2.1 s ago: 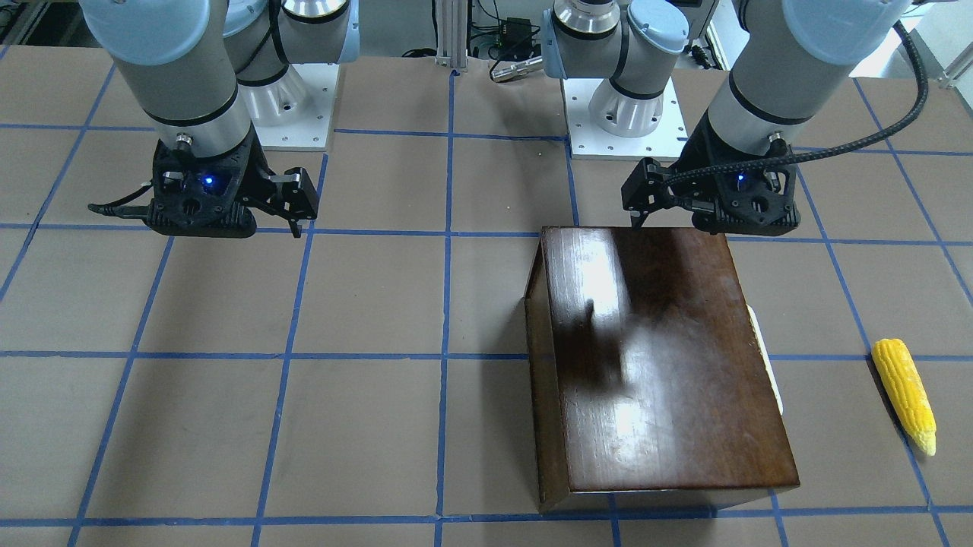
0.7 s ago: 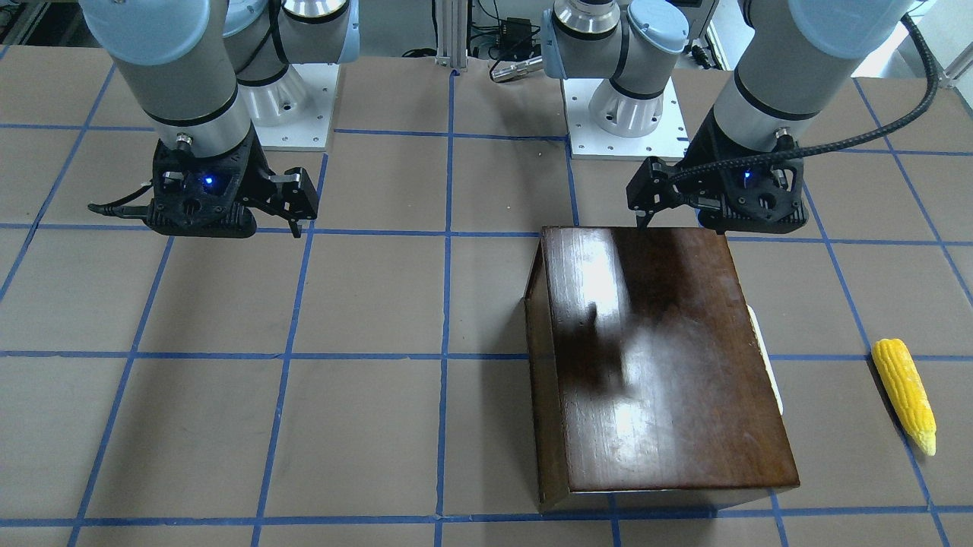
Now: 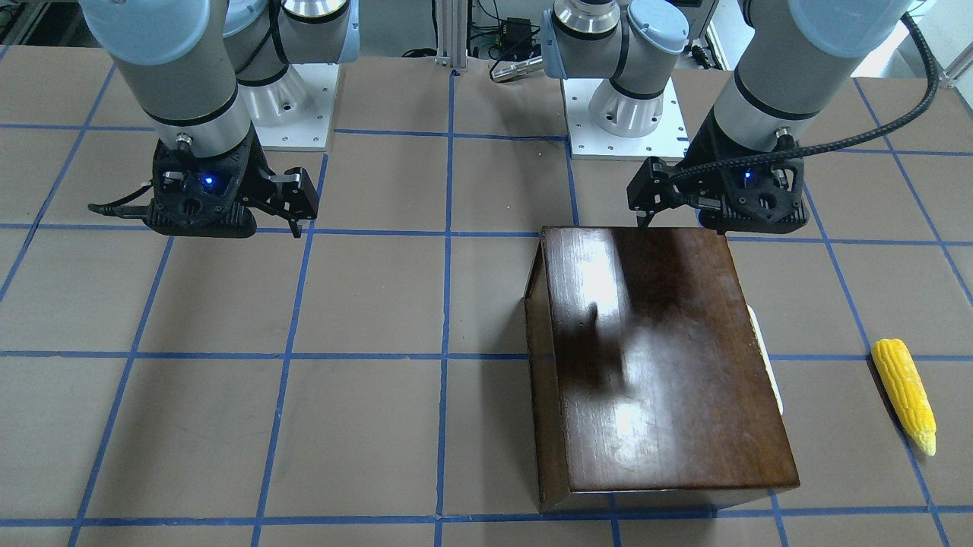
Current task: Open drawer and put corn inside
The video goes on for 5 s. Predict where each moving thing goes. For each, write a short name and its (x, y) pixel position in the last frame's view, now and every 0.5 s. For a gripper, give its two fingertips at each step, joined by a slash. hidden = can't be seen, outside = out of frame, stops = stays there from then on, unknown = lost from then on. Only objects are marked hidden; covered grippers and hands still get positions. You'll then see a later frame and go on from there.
robot's left gripper: (713, 229)/(642, 226) (708, 235)/(638, 231) (709, 233)/(638, 229) (715, 233)/(644, 229) (724, 229)/(652, 225) (756, 234)/(684, 230) (814, 241)/(746, 236) (867, 255)/(805, 250) (881, 305)/(820, 293) (857, 337)/(801, 322) (820, 350)/(771, 334)

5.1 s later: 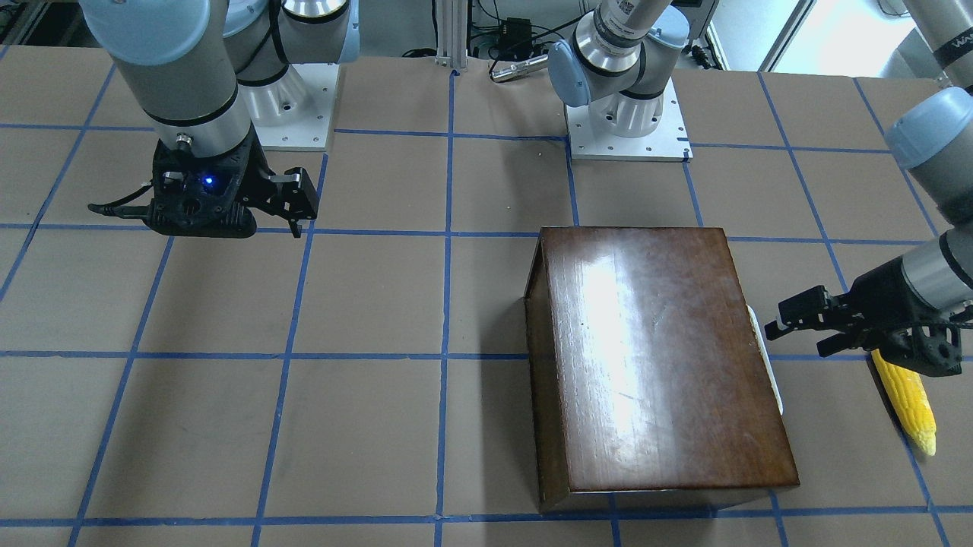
wooden drawer with white handle: (762, 362) (762, 362) (762, 362) (762, 362) (764, 363) (767, 364) (776, 365) (785, 367) (792, 367) (798, 367) (804, 366)
robot's left gripper: (812, 350)/(765, 335) (799, 354)/(754, 339) (789, 358)/(747, 344) (785, 361)/(743, 346) (787, 366)/(745, 352) (793, 370)/(751, 356) (808, 369)/(766, 356) (820, 371)/(779, 360) (838, 368)/(798, 359) (848, 365)/(809, 356) (858, 361)/(819, 353)

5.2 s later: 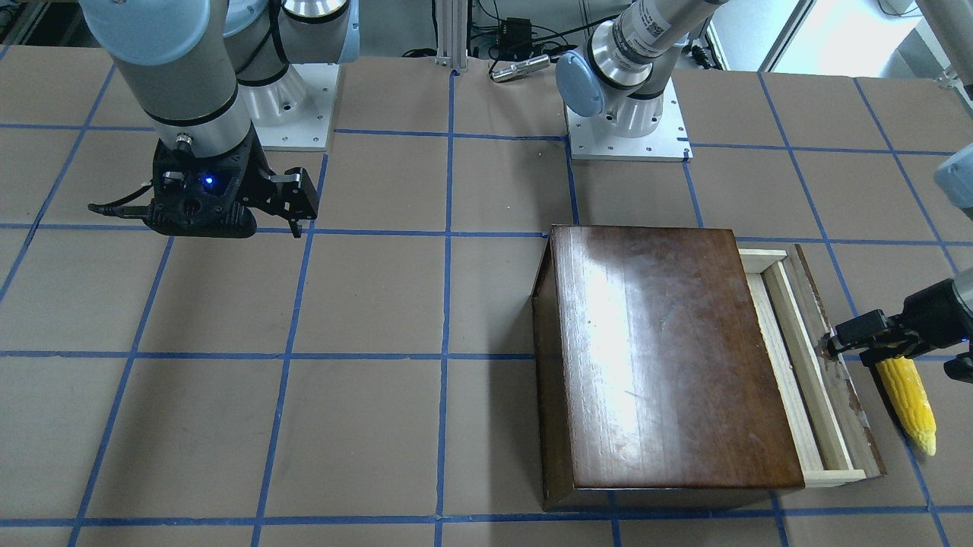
robot's left gripper: (859, 360)/(820, 353) (861, 360)/(822, 352) (866, 359)/(827, 352) (869, 358)/(829, 350) (883, 354)/(842, 346) (947, 350)/(896, 344) outside/(921, 362) (956, 374)/(904, 374) (947, 383)/(897, 387) (933, 386)/(886, 391) (917, 389)/(887, 393)

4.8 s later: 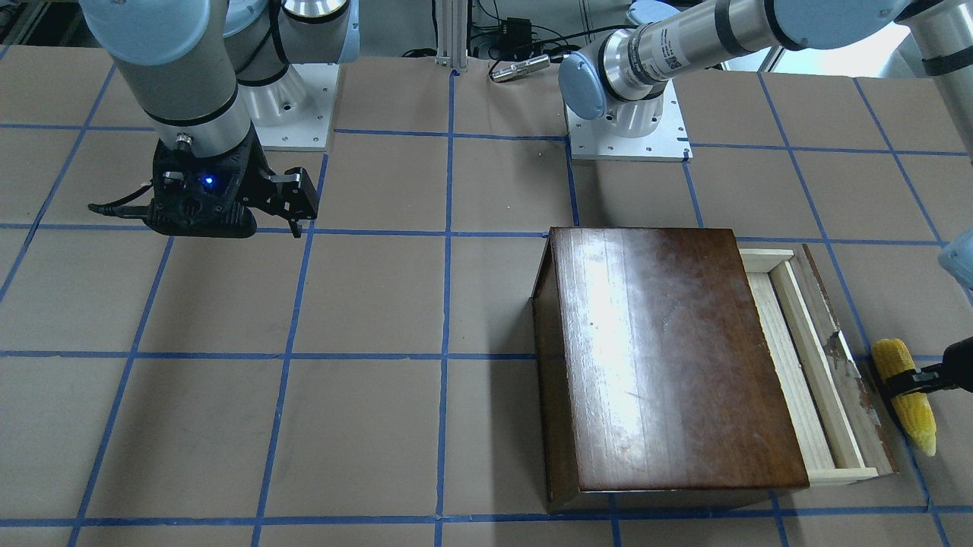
yellow corn cob: (905, 395) (917, 396) (944, 372) (971, 345) (937, 346) (887, 357) (835, 369) (802, 377) (791, 383) stops
robot's left gripper: (925, 388)/(883, 393) (921, 391)/(901, 393) (955, 374)/(932, 376) outside (952, 336)/(932, 336) (875, 347)/(858, 348) (832, 362)/(818, 364) (798, 370)/(784, 371) (791, 372)/(772, 373) (823, 364)/(772, 367) (846, 350)/(790, 354)

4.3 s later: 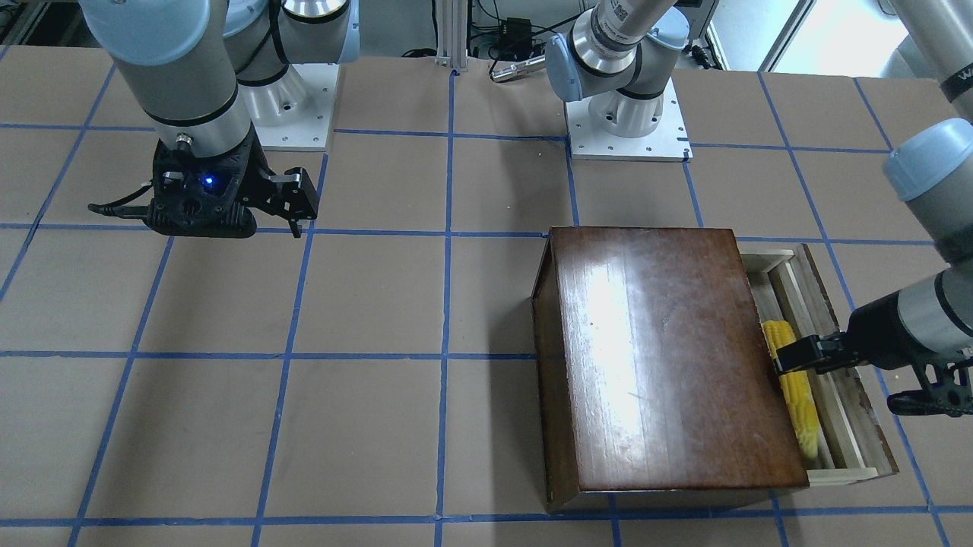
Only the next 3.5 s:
robot's left gripper: (810, 368)/(770, 370) (834, 358)/(781, 362) (854, 333)/(792, 335) (788, 309)/(715, 302) (709, 270)/(638, 261) (687, 237)/(618, 229) (685, 229)/(615, 221) (688, 225)/(619, 218)

